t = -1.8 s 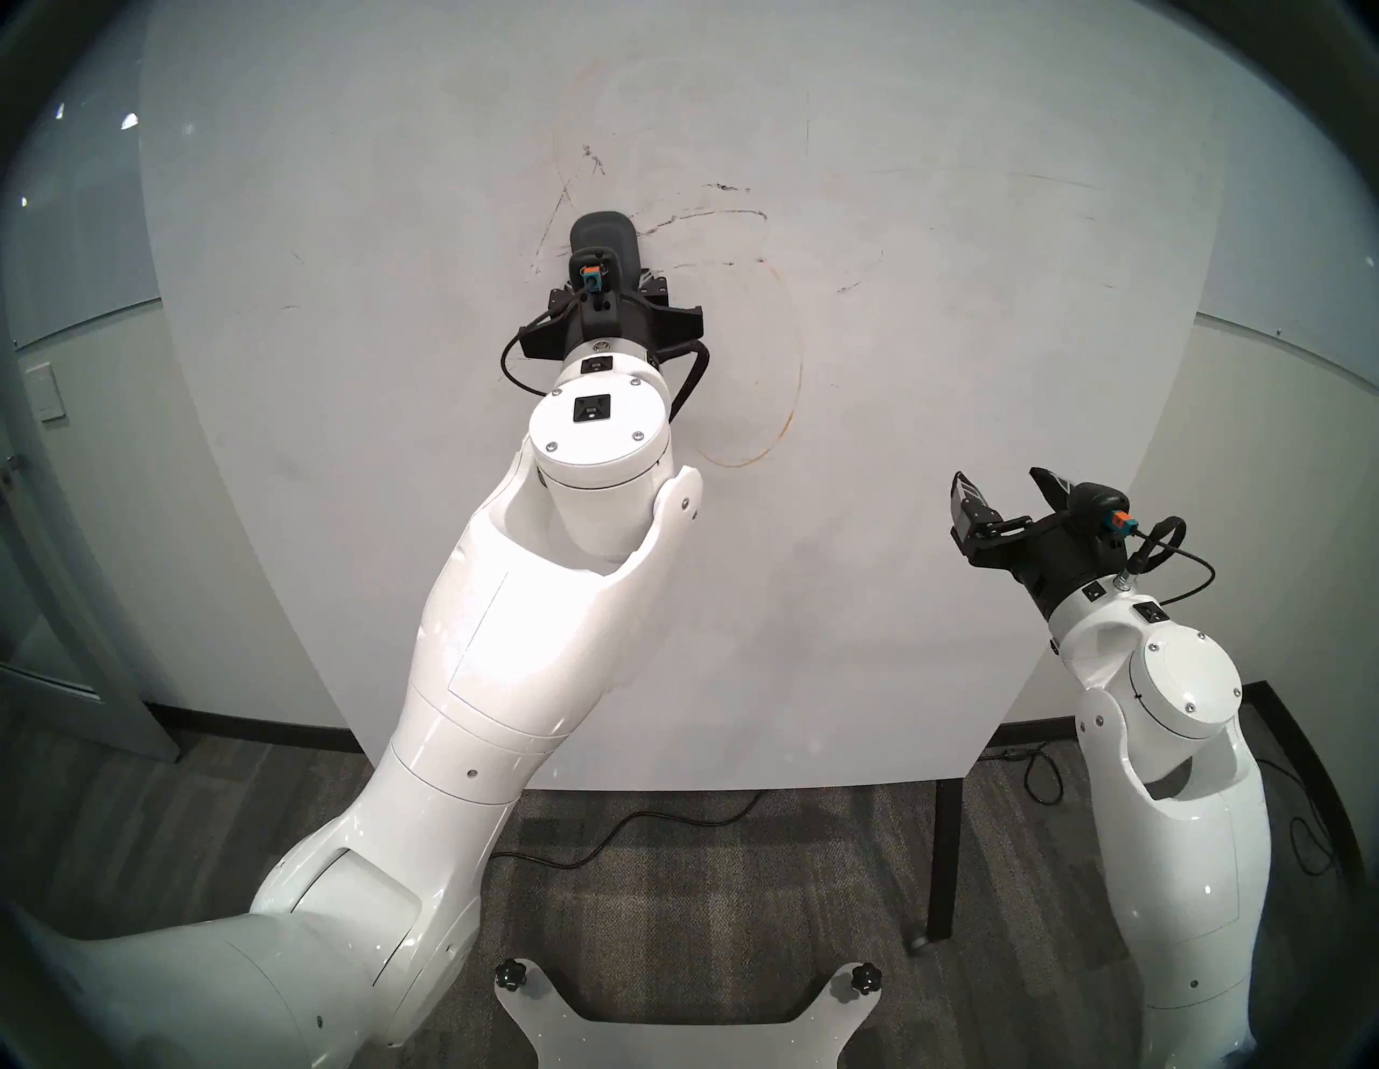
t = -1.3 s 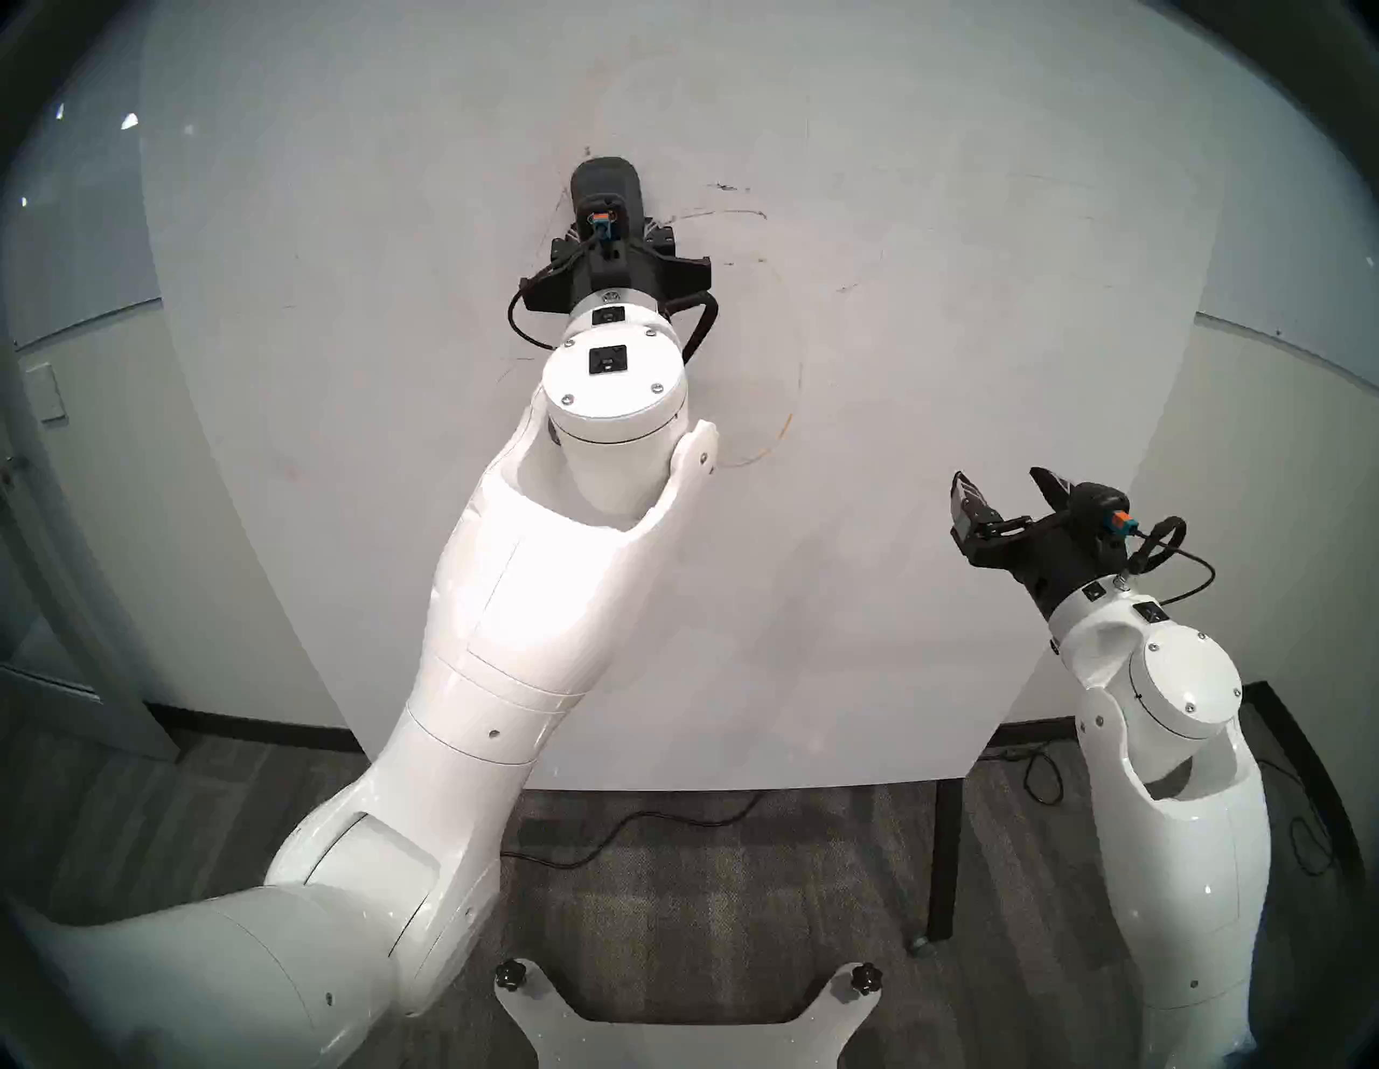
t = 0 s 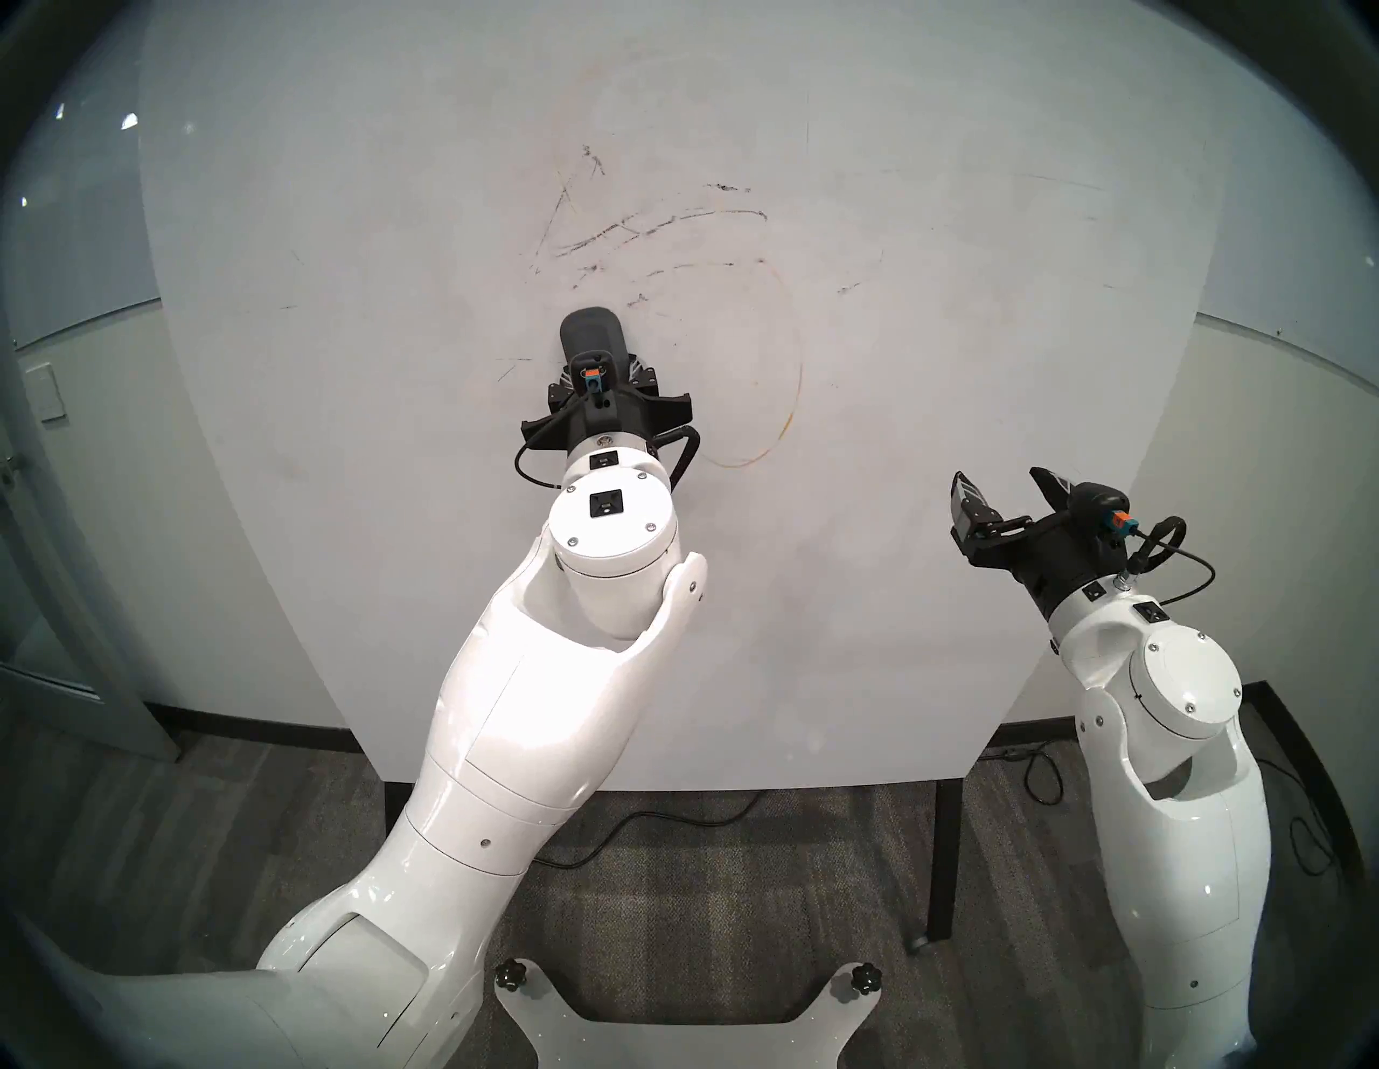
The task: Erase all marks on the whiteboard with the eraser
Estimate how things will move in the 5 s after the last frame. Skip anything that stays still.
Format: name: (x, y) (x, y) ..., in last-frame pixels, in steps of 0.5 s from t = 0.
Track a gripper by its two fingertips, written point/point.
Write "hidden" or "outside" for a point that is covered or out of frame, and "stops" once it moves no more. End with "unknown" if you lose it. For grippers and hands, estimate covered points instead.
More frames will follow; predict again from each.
dark grey whiteboard eraser: (597, 362) (614, 382) (631, 402) (649, 422) (670, 433) (695, 446) (711, 452) (722, 453) (746, 456) (773, 459) (788, 456)
robot's left gripper: (582, 363)/(626, 355) (615, 407)/(657, 401) (629, 415)/(670, 409) (637, 420)/(677, 414) (666, 438)/(706, 433) (689, 447)/(729, 444) (700, 448)/(739, 445) (712, 449)/(751, 445) (735, 452)/(774, 449) (760, 454)/(799, 452) (775, 449)/(814, 447)

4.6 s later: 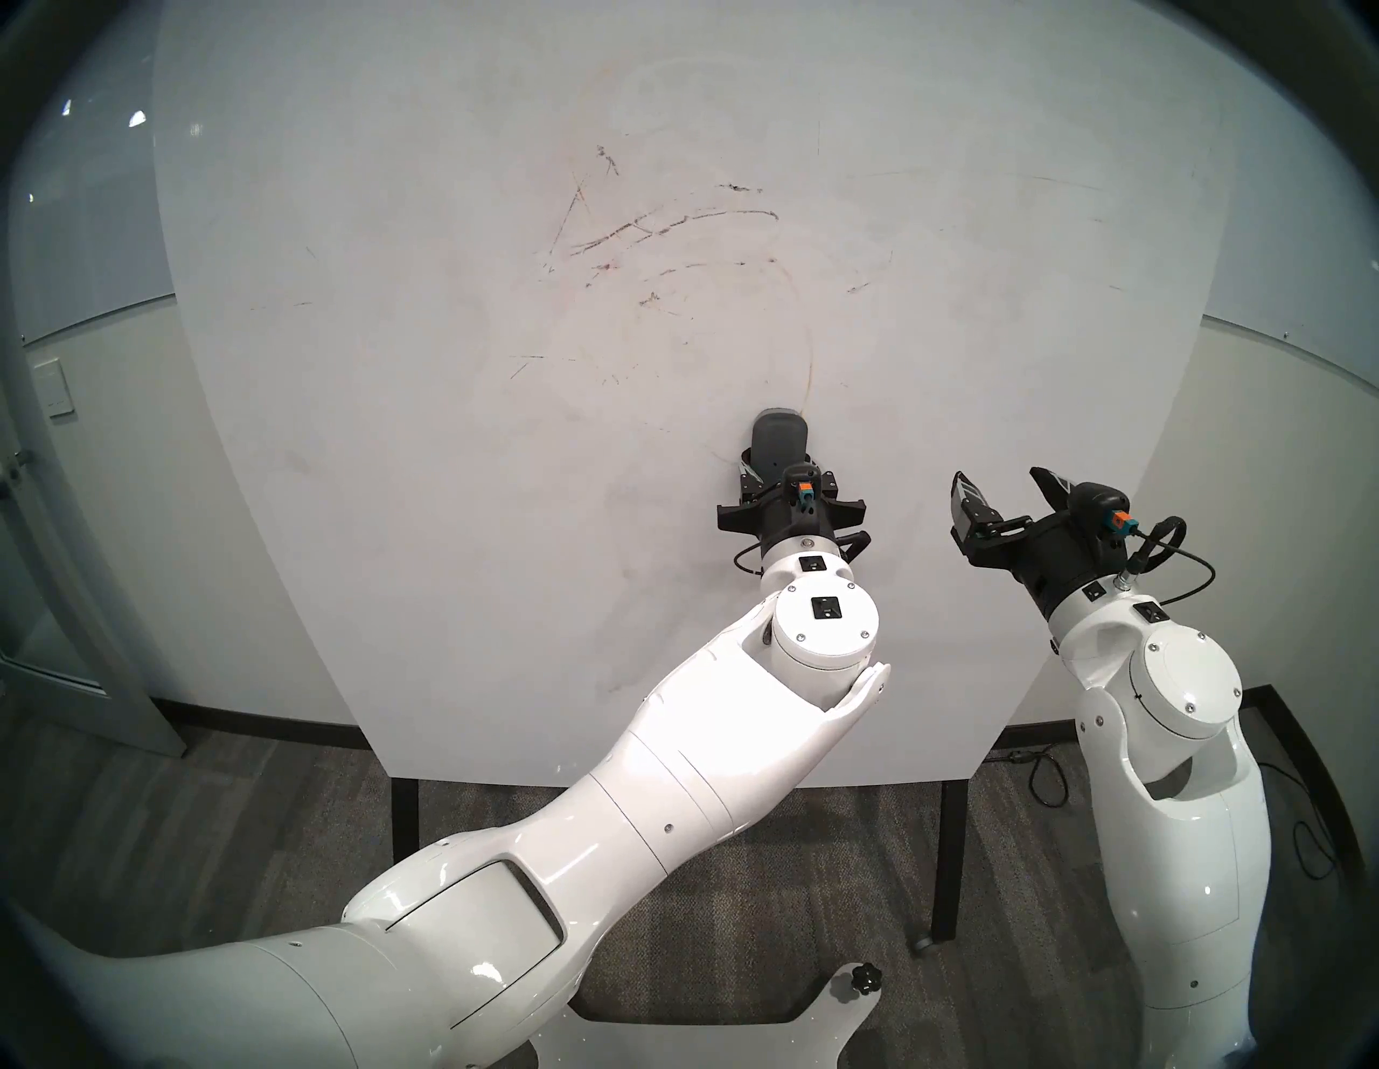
dark grey whiteboard eraser: (778, 459) (791, 455) (761, 471) (738, 485) (723, 494) (708, 509) (713, 512) (726, 506) (741, 492) (752, 476) (763, 460)
robot's left gripper: (764, 453)/(802, 452) (776, 447)/(816, 445) (747, 454)/(787, 453) (719, 477)/(757, 477) (705, 484)/(743, 483) (688, 505)/(725, 504) (698, 504)/(735, 504) (711, 497)/(748, 498) (726, 482)/(763, 483) (735, 469)/(773, 469) (747, 449)/(786, 449)

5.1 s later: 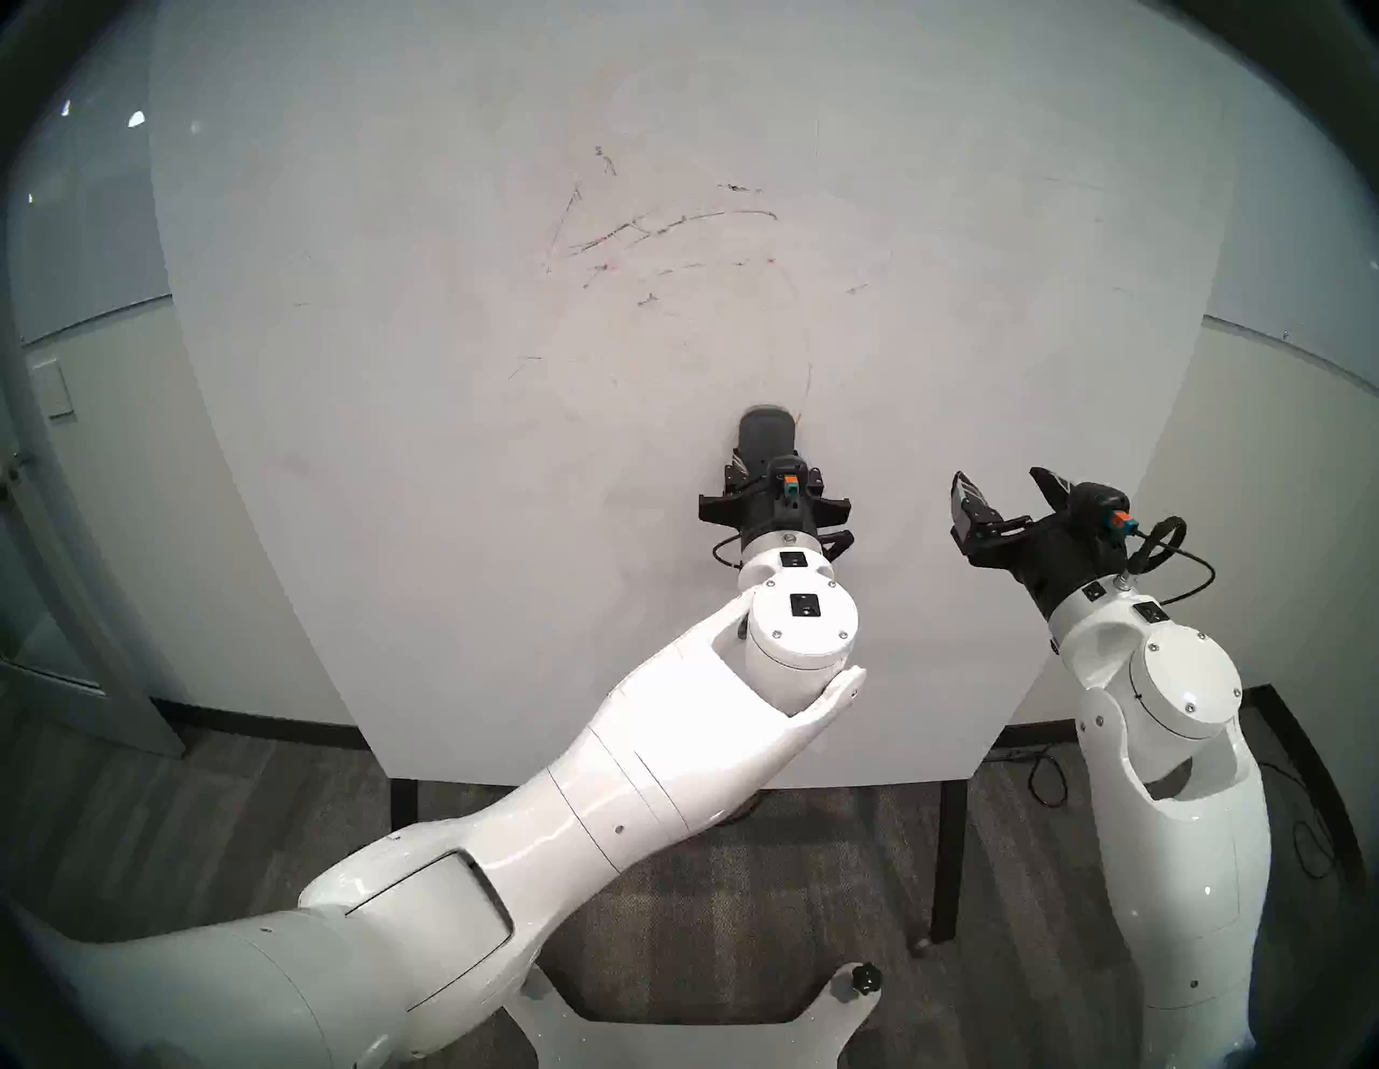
dark grey whiteboard eraser: (765, 457) (776, 440) (789, 409) (781, 381) (747, 381) (728, 390) stops
robot's left gripper: (749, 445)/(789, 446) (760, 429)/(800, 430) (773, 399)/(814, 400) (767, 368)/(811, 367) (726, 384)/(768, 378) (711, 388)/(752, 382) (710, 386)/(751, 380) (705, 386)/(752, 378) (689, 387)/(749, 376) stops

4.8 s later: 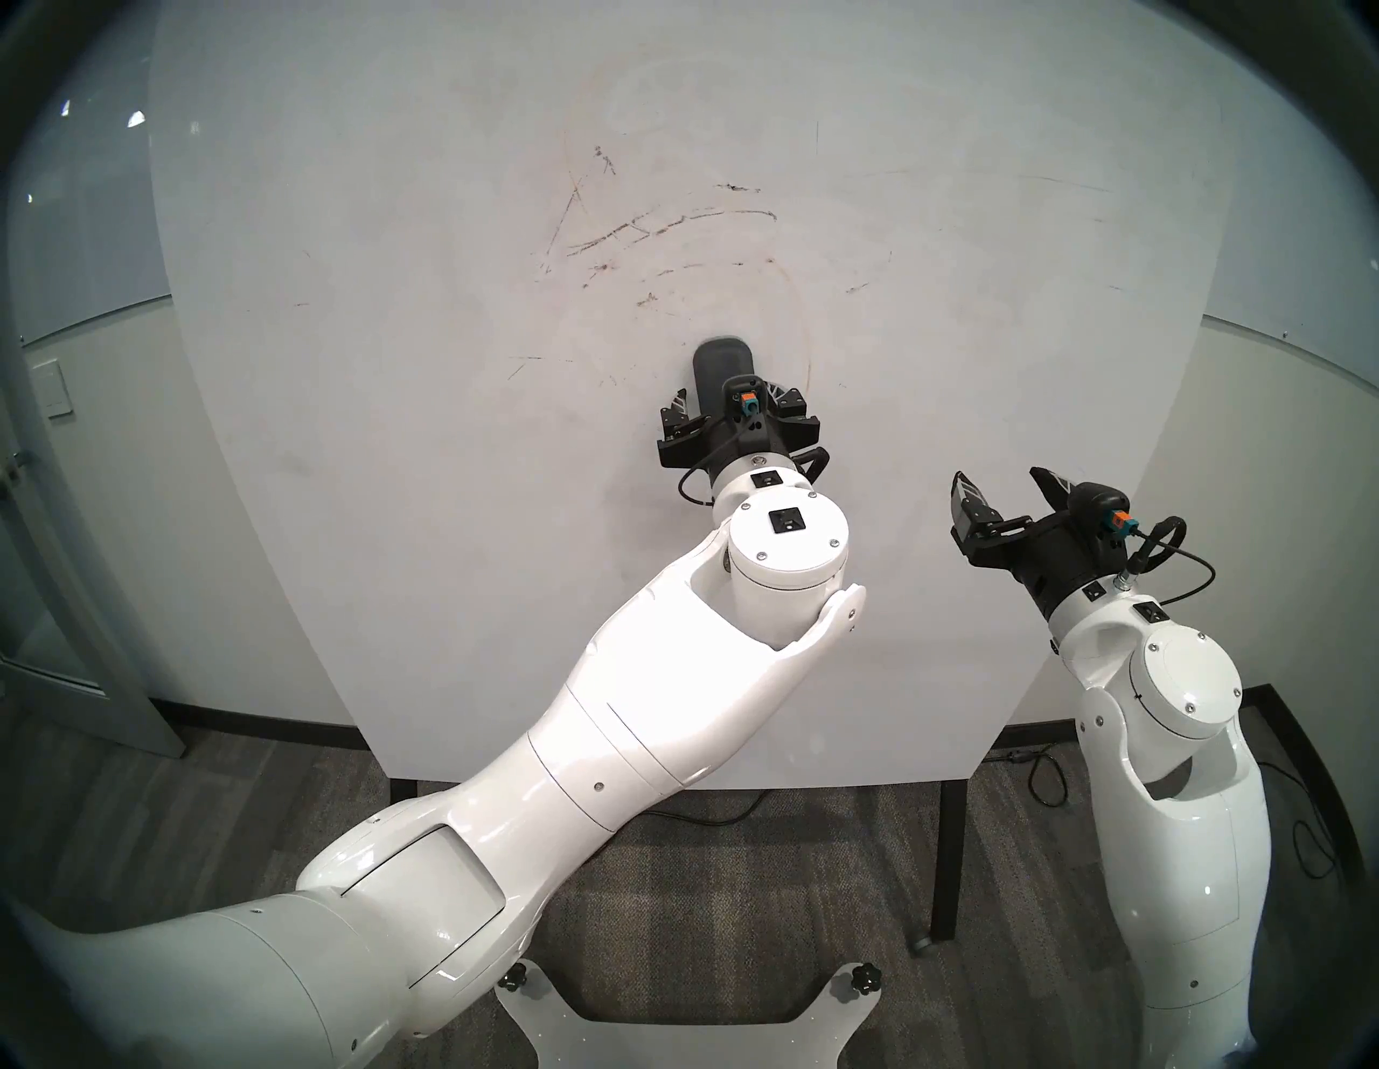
dark grey whiteboard eraser: (726, 390) (726, 390) (726, 390) (726, 390) (726, 390) (726, 390) (725, 402) (721, 422) (725, 434) (744, 441) (761, 445)
robot's left gripper: (689, 386)/(758, 375) (697, 382)/(766, 370) (704, 376)/(778, 363) (703, 379)/(776, 365) (699, 389)/(770, 377) (697, 390)/(767, 378) (711, 390)/(753, 382) (703, 428)/(744, 422) (708, 429)/(748, 422) (735, 448)/(775, 444) (746, 439)/(786, 435)

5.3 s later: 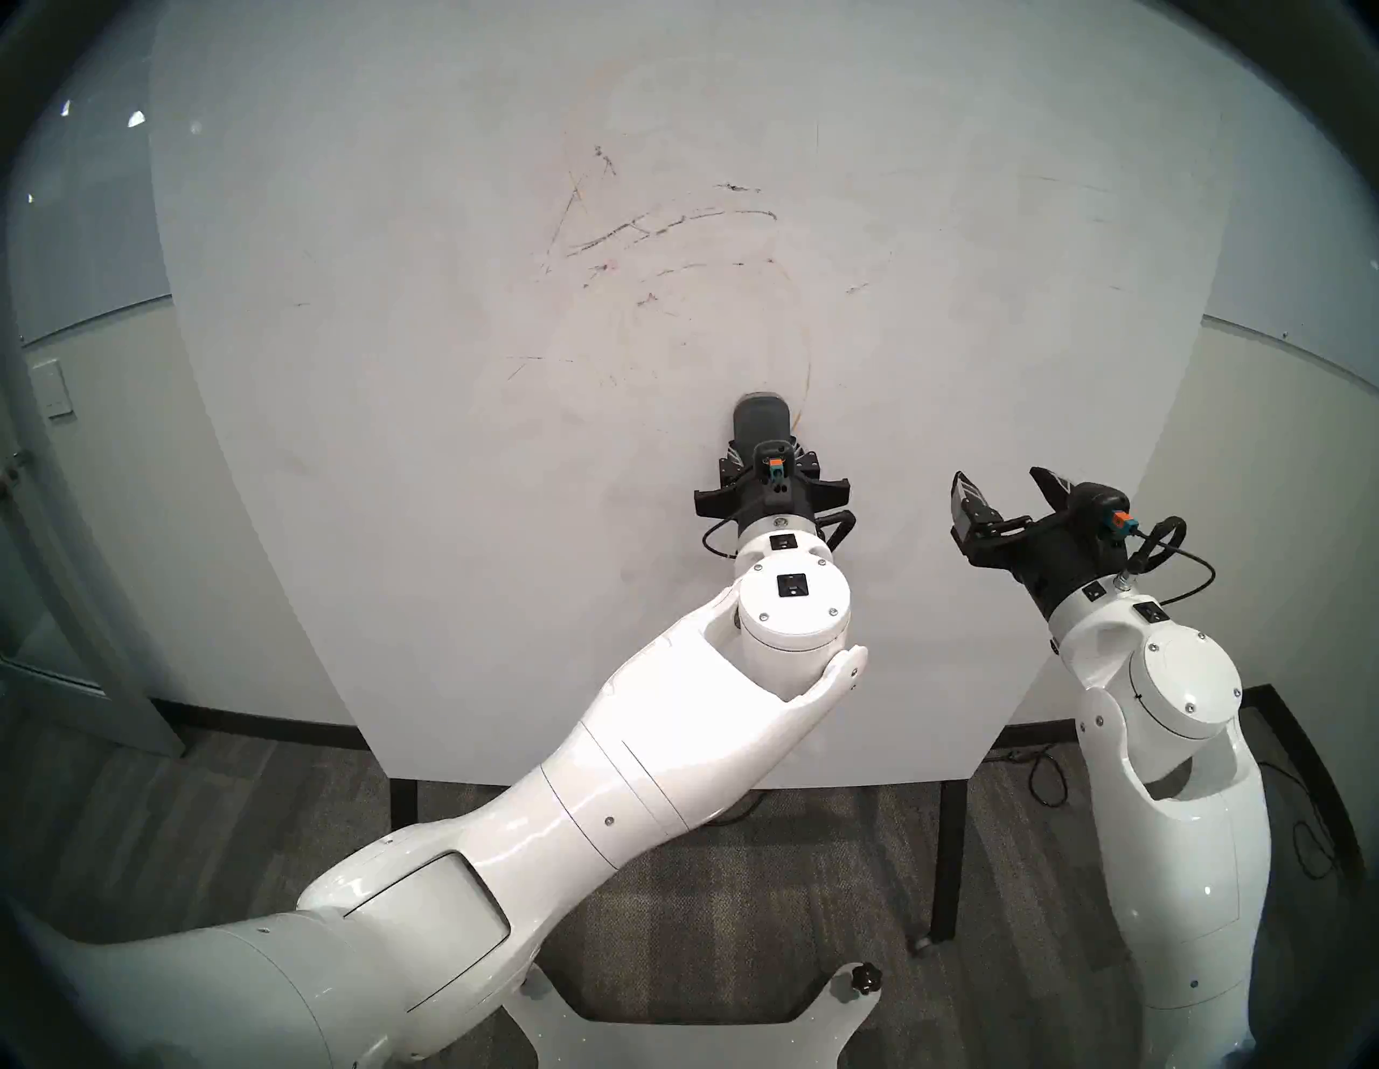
dark grey whiteboard eraser: (761, 444) (769, 420) (779, 386) (788, 353) (797, 325) (800, 281) (782, 252) (784, 287) (786, 321) (783, 355) (782, 360)
robot's left gripper: (746, 437)/(786, 434) (753, 413)/(795, 408) (765, 371)/(808, 366) (772, 350)/(816, 343) (781, 327)/(826, 320) (782, 276)/(829, 267) (765, 260)/(811, 248) (769, 264)/(815, 252) (770, 323)/(815, 315) (766, 364)/(808, 358) (766, 362)/(808, 356)

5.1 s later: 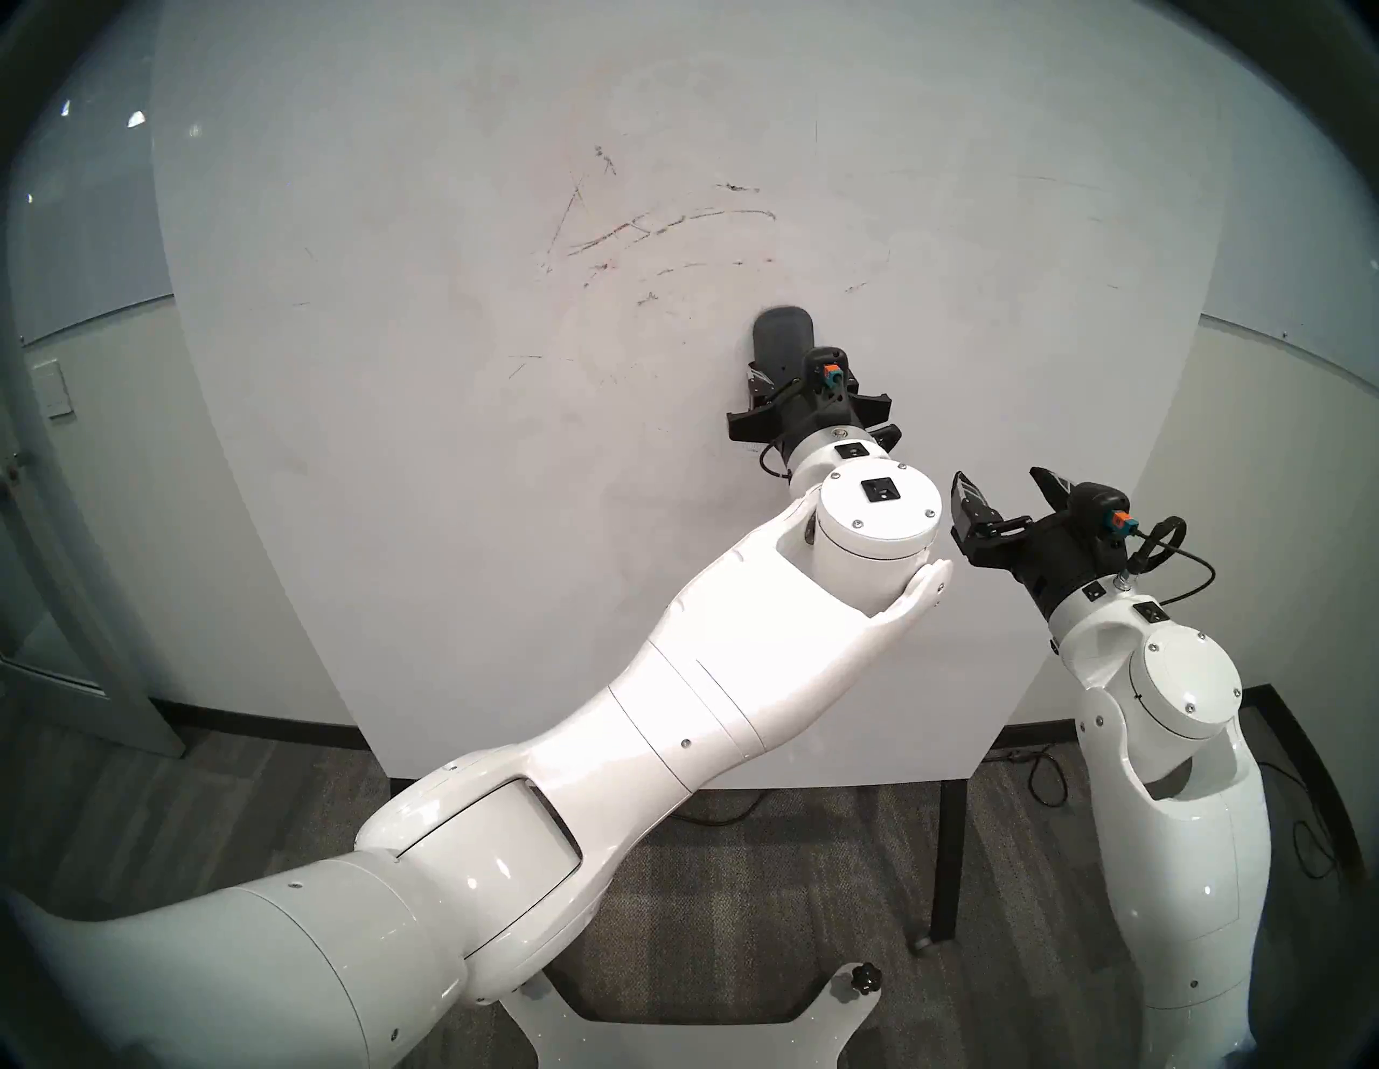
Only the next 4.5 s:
dark grey whiteboard eraser: (782, 360) (780, 320) (778, 279) (776, 239) (781, 335) (779, 413) (767, 466) (764, 477) (769, 476) (778, 460)
robot's left gripper: (767, 360)/(809, 354) (768, 339)/(811, 334) (754, 253)/(801, 244) (755, 243)/(802, 235) (783, 335)/(827, 331) (756, 412)/(797, 408) (751, 455)/(790, 456) (749, 471)/(786, 474) (755, 465)/(792, 467) (765, 449)/(803, 450)

